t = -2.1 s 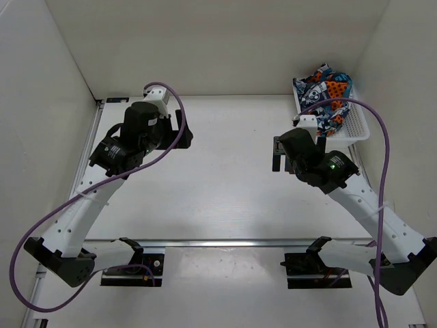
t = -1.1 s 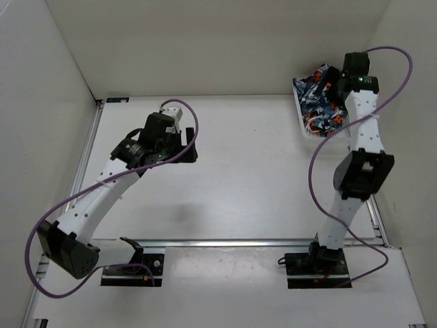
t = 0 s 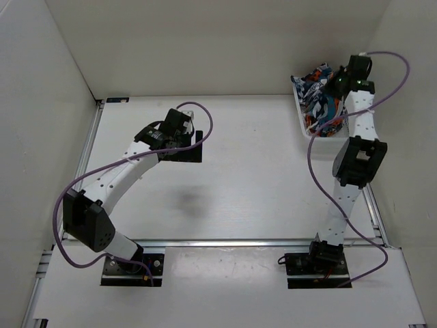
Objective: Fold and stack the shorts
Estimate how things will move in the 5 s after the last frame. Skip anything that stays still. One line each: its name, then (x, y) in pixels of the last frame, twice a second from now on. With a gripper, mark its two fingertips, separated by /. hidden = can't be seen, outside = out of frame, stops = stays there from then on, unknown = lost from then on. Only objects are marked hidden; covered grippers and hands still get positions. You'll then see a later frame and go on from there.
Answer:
colorful patterned shorts: (320, 100) (284, 129) (239, 182) (234, 187) (234, 186) (222, 166) (203, 128) (228, 161) (227, 159) (227, 147) (227, 128)
robot's left gripper: (177, 159)/(200, 159) (151, 130)/(175, 127) (133, 147)/(156, 140) (162, 188)/(181, 181) (183, 186)/(189, 184) (173, 144)/(173, 144) (207, 94)/(207, 94) (209, 145)/(222, 142) (152, 182)/(169, 169) (161, 174)/(164, 172) (154, 114)/(154, 114)
robot's right gripper: (322, 89)/(322, 89) (307, 35)/(307, 35) (218, 168)/(237, 165) (230, 189)/(251, 187) (221, 206)/(241, 205) (223, 159)/(223, 159) (257, 114)/(259, 114) (286, 153)/(304, 162) (251, 211)/(268, 223) (242, 206)/(251, 214) (261, 116)/(261, 116)

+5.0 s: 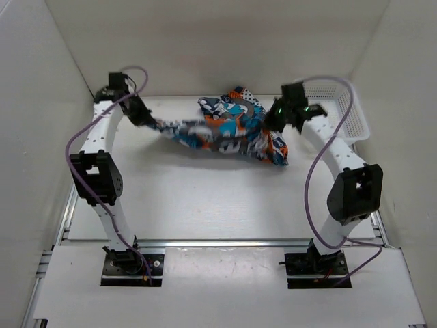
colorful patterned shorts: (228, 128) (209, 128) (222, 154) (223, 154) (223, 153) (223, 149) (222, 146) (222, 140) (226, 147) (229, 156) (230, 161)
robot's left gripper: (155, 123)/(155, 123) (150, 155)/(158, 148) (149, 165)/(151, 163) (153, 207)/(169, 193) (162, 198)/(162, 198) (163, 185)/(163, 185) (163, 175)/(163, 175) (153, 158)/(153, 158) (150, 146)/(150, 146) (161, 193)/(161, 193) (161, 187)/(174, 179)
robot's right gripper: (258, 126)/(258, 126) (274, 149)/(281, 152) (289, 169)/(289, 169) (275, 201)/(287, 211) (274, 195)/(279, 200) (274, 180)/(278, 183) (270, 182)/(270, 182) (285, 164)/(285, 164) (292, 156)/(292, 156) (294, 186)/(294, 186) (293, 186)/(293, 186)

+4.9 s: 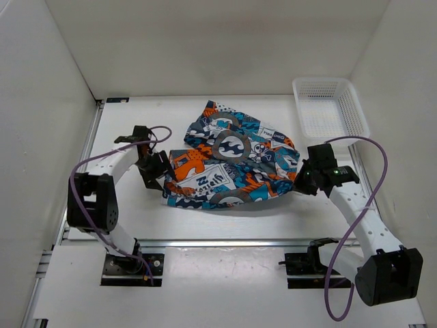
colorful patterned shorts: (230, 161) (230, 161) (230, 161) (231, 159) (229, 105) (227, 133) (236, 159) (236, 159) (236, 158) stops
robot's left gripper: (163, 189)/(176, 180) (156, 198)/(174, 186) (163, 198)/(170, 193) (166, 190)/(166, 190) (152, 80)/(152, 80) (154, 188)/(169, 178) (158, 194)/(169, 186) (166, 215)/(179, 207) (166, 201)/(180, 192) (176, 216)/(188, 211) (175, 203)/(186, 198)
robot's right gripper: (293, 188)/(293, 188) (293, 185)/(293, 185) (293, 185)/(293, 185) (293, 184)/(293, 184) (300, 78)/(300, 78) (285, 182)/(298, 189) (290, 188)/(304, 195) (286, 202)/(286, 202) (282, 192)/(282, 192) (287, 178)/(299, 186) (284, 196)/(300, 207)

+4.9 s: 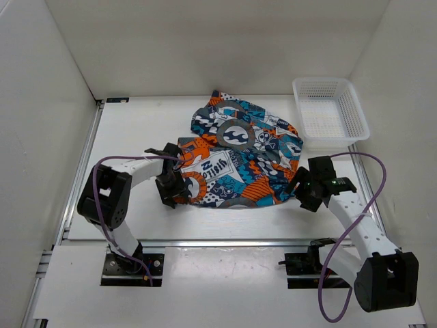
colorful patterned shorts: (236, 156) (238, 153) (235, 136) (237, 117) (221, 138) (215, 167) (213, 169) (221, 172) (235, 188) (239, 201) (239, 204)
robot's left gripper: (175, 207)/(186, 202) (183, 194)/(183, 194) (181, 172)/(181, 172) (151, 94)/(151, 94) (94, 105)/(94, 105) (139, 95)/(139, 95) (154, 113)/(154, 113) (163, 133)/(163, 133) (194, 207)/(194, 207) (201, 231)/(202, 231) (178, 211)/(199, 203)
robot's right gripper: (285, 193)/(300, 204) (280, 194)/(293, 204) (287, 175)/(287, 175) (307, 102)/(307, 102) (327, 123)/(327, 123) (285, 126)/(285, 126) (262, 128)/(262, 128) (274, 135)/(274, 135) (293, 163)/(293, 163) (305, 188)/(308, 190) (297, 187)/(317, 201)

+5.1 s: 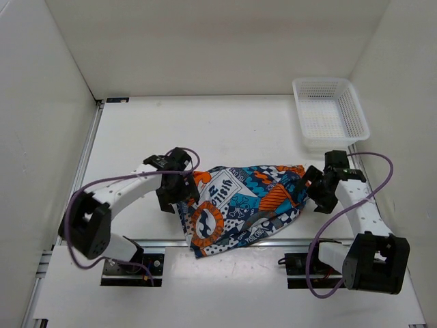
colorful patterned shorts: (239, 204) (235, 202) (211, 168) (212, 164) stops
robot's left gripper: (176, 212)/(197, 203) (189, 196)/(189, 196) (169, 140)/(180, 135) (141, 165)/(154, 158) (157, 175)/(157, 175) (156, 173)/(156, 173) (155, 175)/(165, 170) (162, 176)/(162, 176) (154, 175)/(171, 167) (166, 177)/(166, 177) (152, 176)/(167, 171)
robot's right gripper: (295, 194)/(314, 208) (289, 203)/(294, 207) (255, 171)/(267, 180) (273, 174)/(284, 181) (272, 172)/(279, 176) (272, 170)/(278, 173) (272, 160)/(277, 162) (273, 162)/(273, 162) stops

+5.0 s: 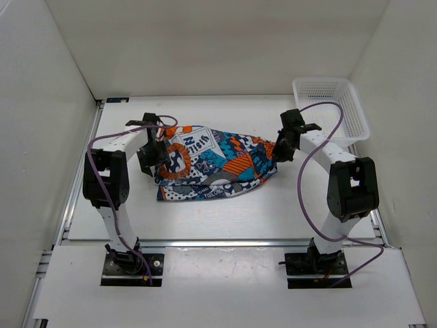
colorful patterned shorts: (212, 163) (212, 163) (212, 163) (211, 165) (210, 169) (210, 169) (210, 169) (218, 170) (220, 171) (208, 179) (198, 185)
robot's left gripper: (153, 175)/(167, 171) (160, 177)/(160, 177) (152, 152)/(152, 152) (151, 157)/(151, 157) (154, 198)/(172, 188) (153, 173)/(167, 165) (148, 167)/(151, 165) (168, 173)/(168, 173) (175, 178)/(175, 178) stops
robot's right gripper: (273, 161)/(273, 161) (273, 161)/(273, 161) (274, 147)/(274, 147) (287, 140)/(287, 140) (278, 163)/(292, 169) (263, 165)/(280, 174) (265, 166)/(274, 171) (280, 166)/(280, 166) (258, 142)/(259, 142) (202, 158)/(203, 158) (180, 170)/(191, 166)

